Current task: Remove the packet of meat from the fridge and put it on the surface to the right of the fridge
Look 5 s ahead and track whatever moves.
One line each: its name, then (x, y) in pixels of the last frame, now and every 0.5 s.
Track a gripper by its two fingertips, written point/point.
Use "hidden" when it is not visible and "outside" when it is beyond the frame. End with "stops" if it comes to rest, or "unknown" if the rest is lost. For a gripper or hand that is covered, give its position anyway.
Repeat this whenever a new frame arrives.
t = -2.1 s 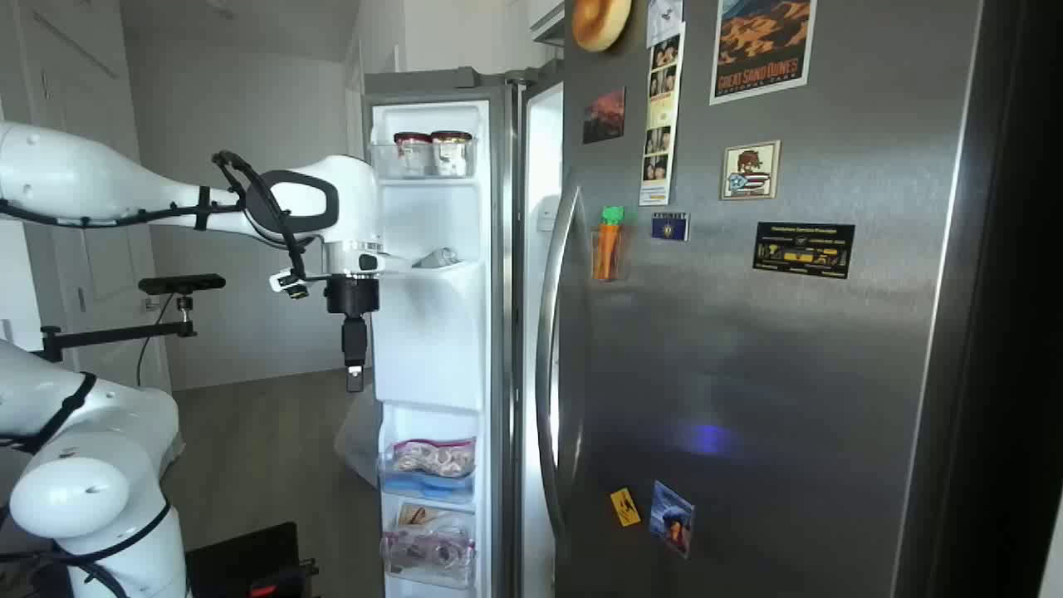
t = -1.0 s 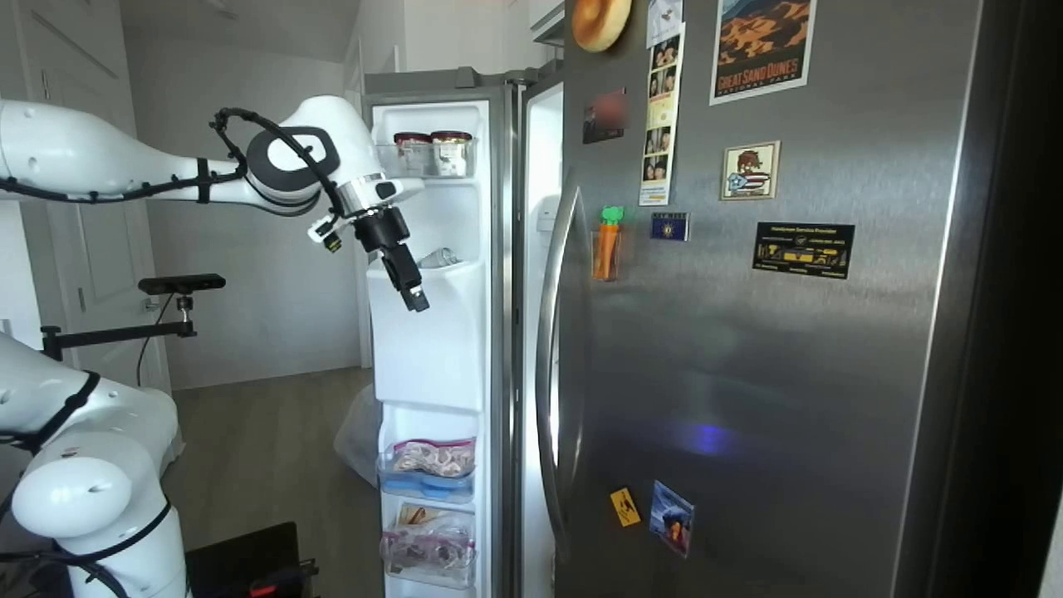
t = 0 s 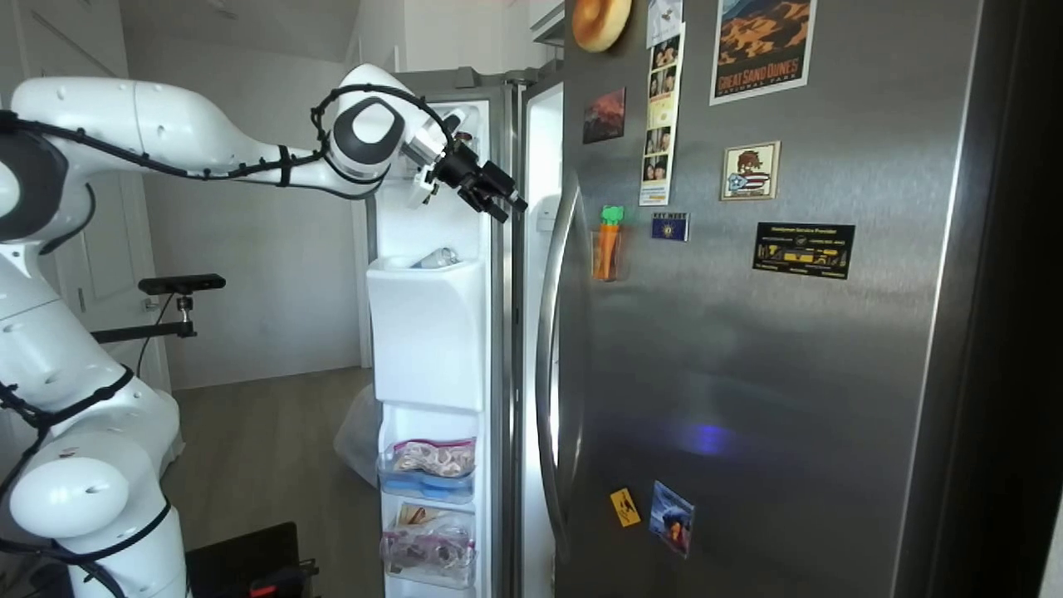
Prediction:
gripper: (525, 208)/(506, 218) (556, 185)/(535, 197) (570, 161)/(548, 174) (579, 144)/(555, 155) (586, 134)/(560, 142) (599, 149)/(572, 154) (602, 143)/(575, 148) (604, 150)/(577, 154) (604, 156)/(586, 159) (597, 158)/(595, 158) (595, 155)/(595, 155)

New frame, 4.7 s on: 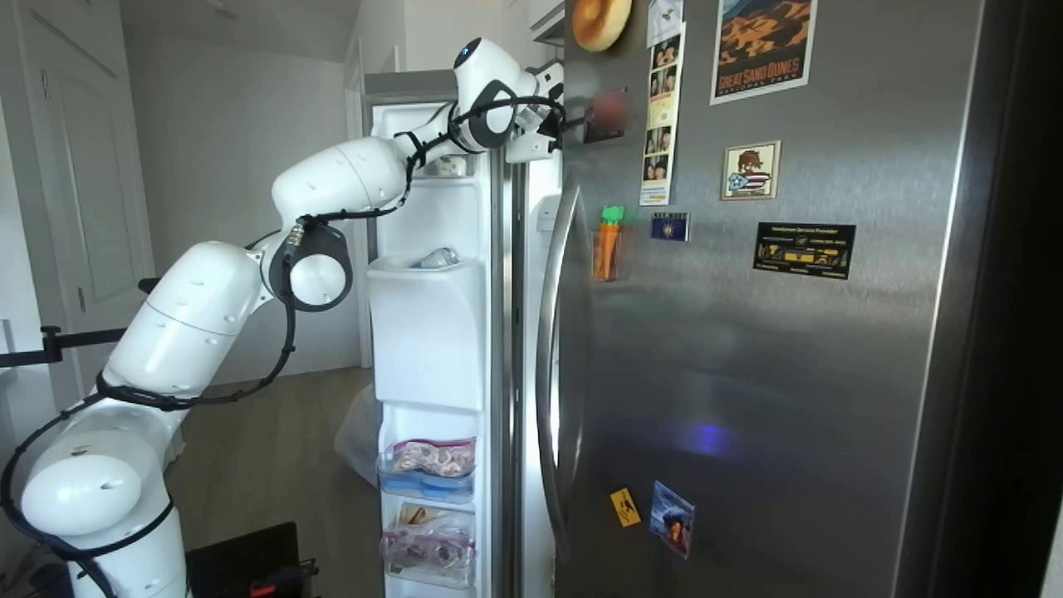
clear plastic bag of meat: hidden hidden hidden (540, 178) hidden (544, 174) (540, 171) (515, 178) (496, 186) (470, 197) (477, 215)
gripper: (596, 158)/(596, 158) (595, 148)/(595, 148) (585, 119)/(585, 119) (579, 112)/(579, 112) (573, 106)/(573, 106) (565, 95)/(565, 95) (545, 96)/(545, 96) (516, 104)/(516, 104) (488, 103)/(488, 103) (471, 102)/(471, 103) (466, 96)/(466, 96)

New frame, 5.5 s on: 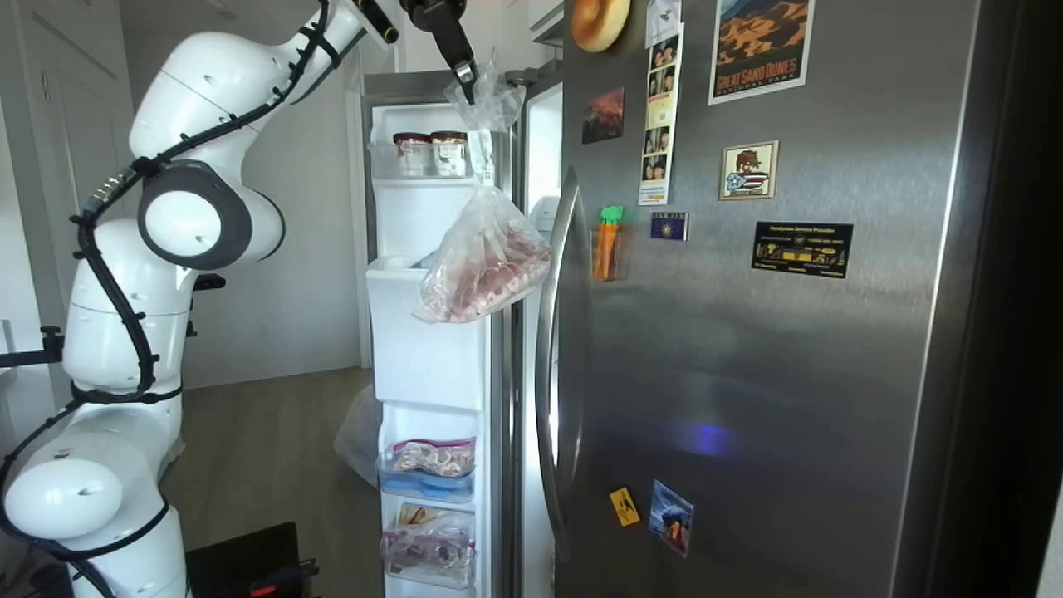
clear plastic bag of meat: (483, 234) (497, 276) (518, 310) (518, 332) (500, 350) (501, 355) (514, 384) (533, 458) (550, 522) (569, 568) (593, 579)
gripper: (481, 100)/(481, 100) (508, 131)/(508, 131) (526, 159)/(526, 160) (523, 175)/(524, 175) (513, 173)/(513, 174) (509, 174)/(509, 175) (517, 191)/(517, 192) (533, 258)/(533, 258) (538, 318)/(539, 318) (547, 382)/(548, 382) (583, 466)/(584, 466)

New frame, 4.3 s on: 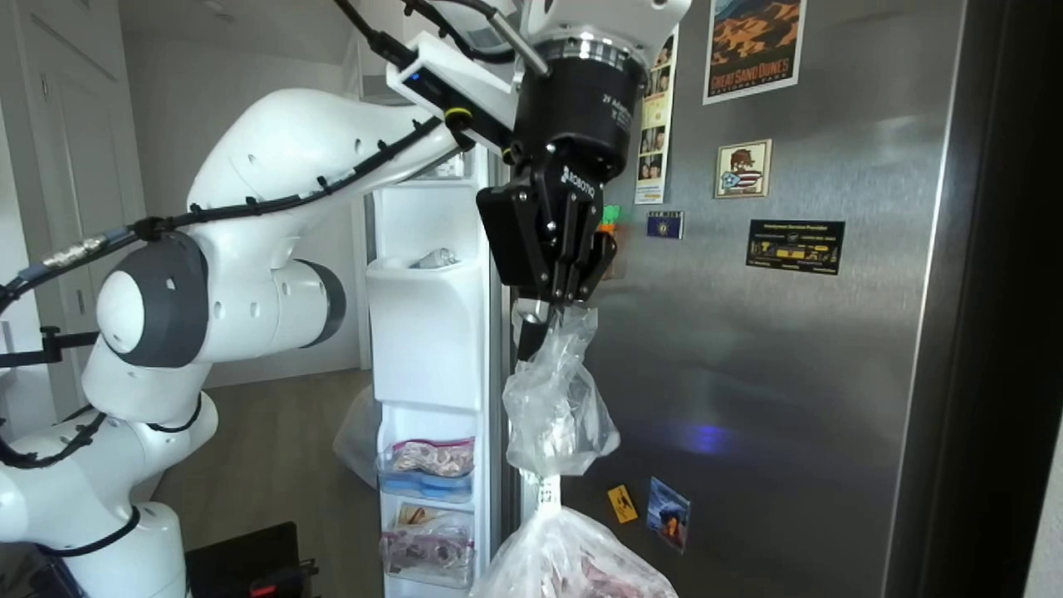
clear plastic bag of meat: (561, 565) (585, 575) (609, 586) (628, 595) hidden hidden hidden hidden hidden hidden hidden
gripper: (543, 360)/(544, 360) (564, 433)/(564, 433) (615, 557)/(616, 557) outside outside outside outside outside outside outside outside

